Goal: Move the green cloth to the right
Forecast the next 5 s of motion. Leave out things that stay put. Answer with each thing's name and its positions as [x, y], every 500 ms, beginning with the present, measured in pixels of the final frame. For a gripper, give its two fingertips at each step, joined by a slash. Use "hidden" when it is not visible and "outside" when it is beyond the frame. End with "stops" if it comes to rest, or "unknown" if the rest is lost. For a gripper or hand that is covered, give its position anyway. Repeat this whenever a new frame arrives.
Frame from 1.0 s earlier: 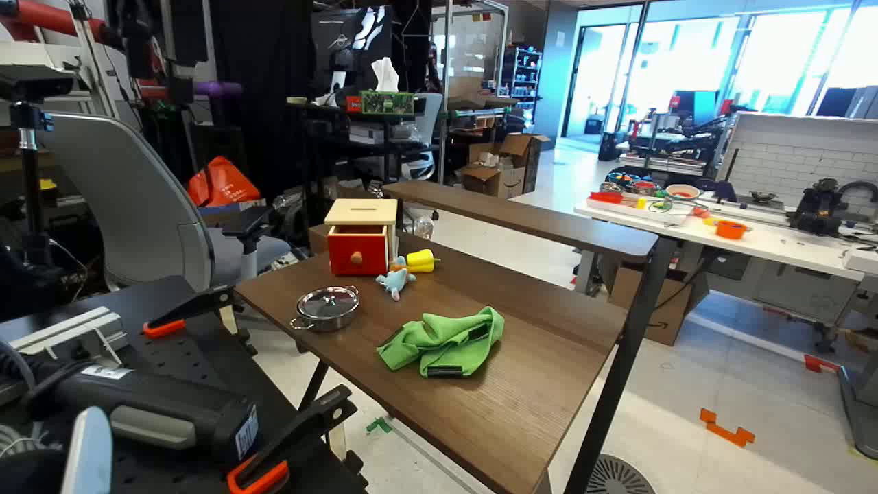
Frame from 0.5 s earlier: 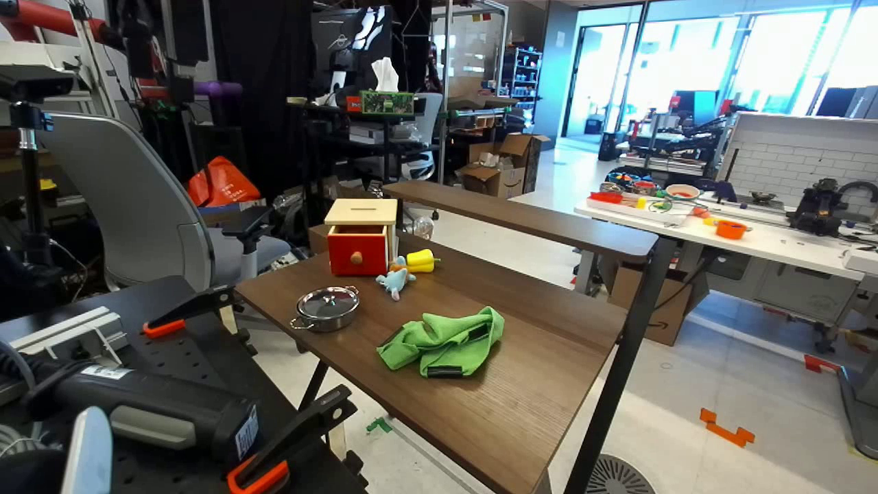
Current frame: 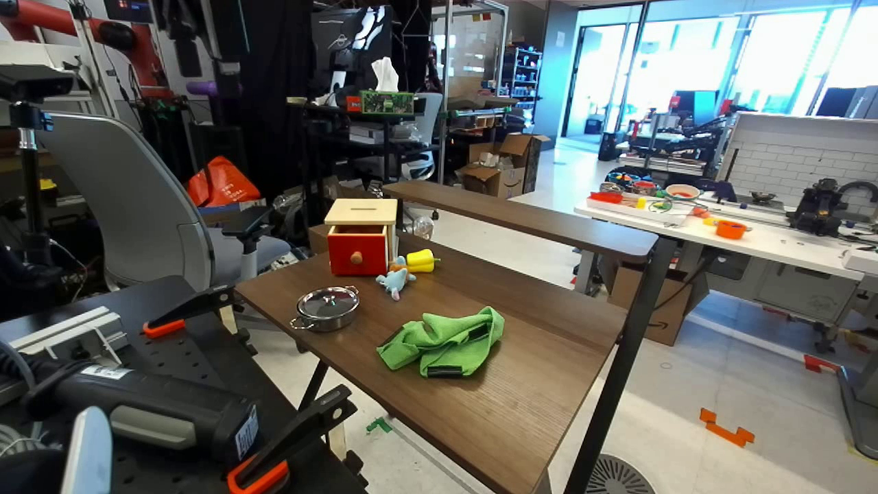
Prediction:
green cloth: [443, 343] [443, 343] [443, 343] [443, 343] [443, 343] [443, 343] [449, 341] [473, 337] [498, 338] [515, 341] [528, 343]
gripper: [227, 95]/[192, 77] [317, 136]/[284, 119] [390, 209]/[361, 185] [427, 282]/[400, 251] [457, 343]/[431, 305] [459, 365]/[435, 326] [467, 371]/[442, 333] [489, 369]/[464, 331] [522, 367]/[498, 328] [539, 377]/[517, 336] [562, 380]/[540, 338]

